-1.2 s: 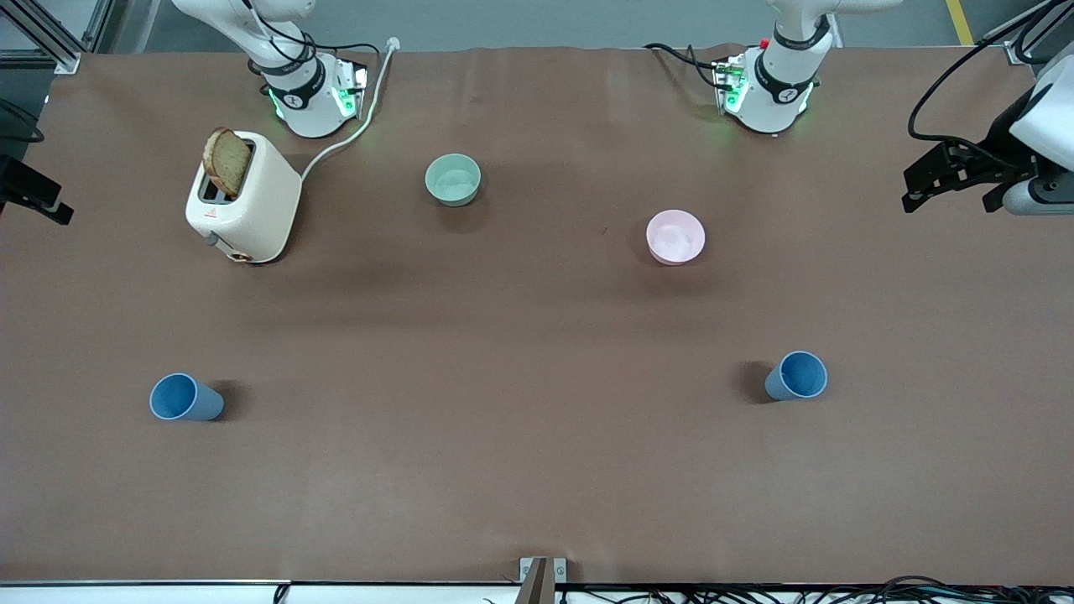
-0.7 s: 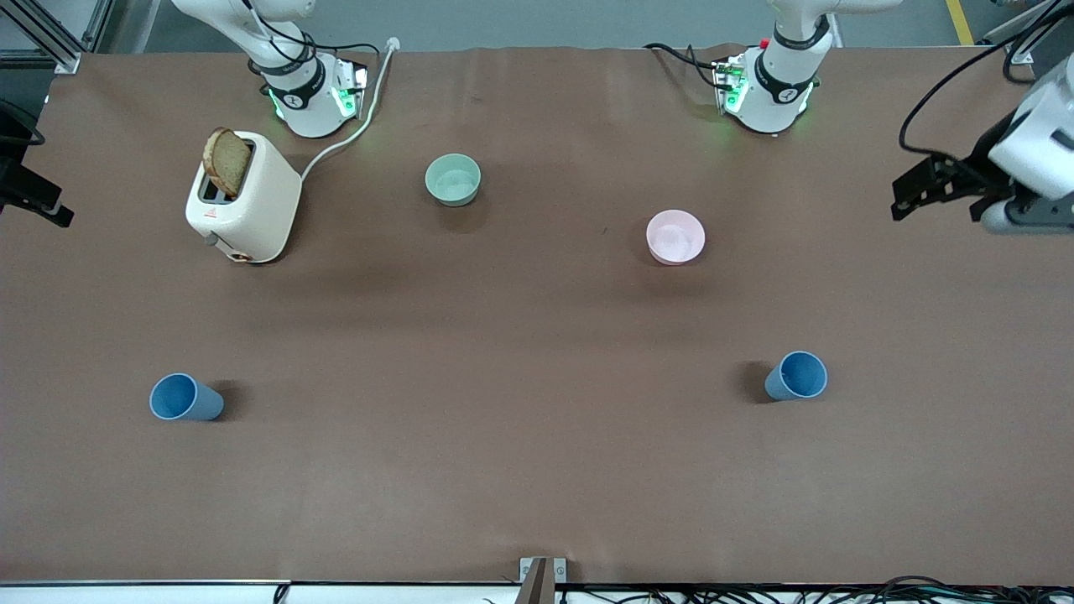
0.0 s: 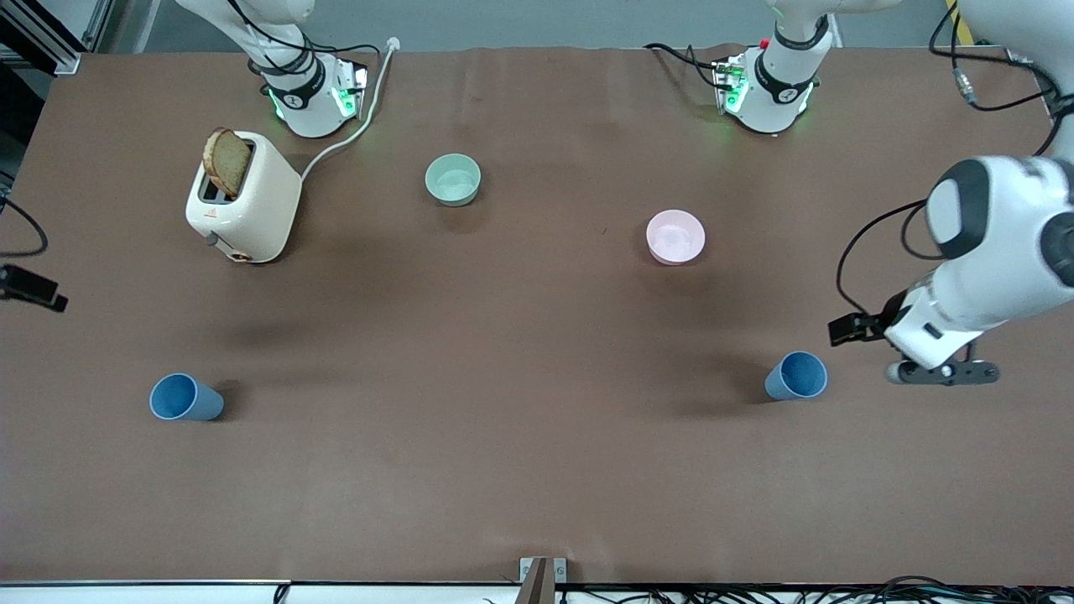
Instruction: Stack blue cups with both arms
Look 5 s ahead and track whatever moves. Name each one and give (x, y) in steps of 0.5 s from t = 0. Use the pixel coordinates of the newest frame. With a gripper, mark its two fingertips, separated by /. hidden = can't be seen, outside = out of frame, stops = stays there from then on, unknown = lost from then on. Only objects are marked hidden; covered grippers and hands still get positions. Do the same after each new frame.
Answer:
blue cup: (795, 376) (795, 376) (792, 371) (750, 354) (672, 333) (592, 305) (572, 301) (564, 304) stops
blue cup: (185, 398) (185, 398) (185, 398) (186, 398) (188, 397) (154, 358) (101, 271) (78, 223) (77, 220) (152, 234) (270, 252)
robot's left gripper: (834, 342)/(888, 342) (798, 361)/(842, 361) (800, 366)/(820, 366) (788, 369)/(790, 369) (691, 336)/(693, 336) (604, 300)/(606, 299) (589, 301)/(591, 300) (579, 302)/(581, 302) (572, 304)/(576, 303) (567, 319)/(607, 309) (719, 317)/(787, 313)
robot's right gripper: outside/(55, 305) (66, 357)/(121, 356) (119, 388)/(166, 387) (137, 401)/(174, 399) (156, 400)/(158, 400) (133, 364)/(135, 364) (58, 275)/(61, 275) (35, 206)/(38, 206) (35, 211)/(38, 212) (52, 219)/(55, 219) (129, 230)/(133, 230)

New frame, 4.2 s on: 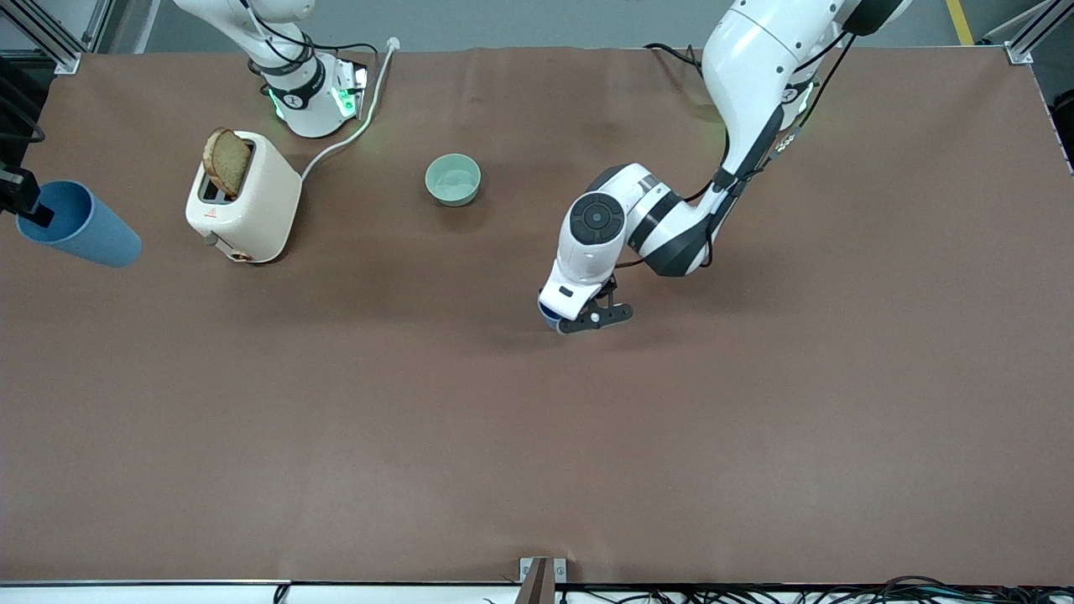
blue cup: (77, 223) (196, 241) (314, 259) (427, 276) (508, 291) (543, 295) (558, 286) (561, 293) stops
robot's left gripper: (564, 307)/(580, 304) (608, 323)/(663, 312) (773, 301)/(846, 301) (858, 253)/(935, 260) (864, 229)/(939, 235) (864, 208)/(940, 211) stops
robot's right gripper: (40, 216)/(44, 216) (59, 218)/(62, 218) (204, 247)/(207, 247) (404, 274)/(407, 274) (483, 292)/(486, 292) (518, 298)/(521, 298) (532, 287)/(534, 287) (534, 294)/(536, 293) (521, 300)/(540, 298) (448, 319)/(502, 318) (235, 313)/(294, 326)

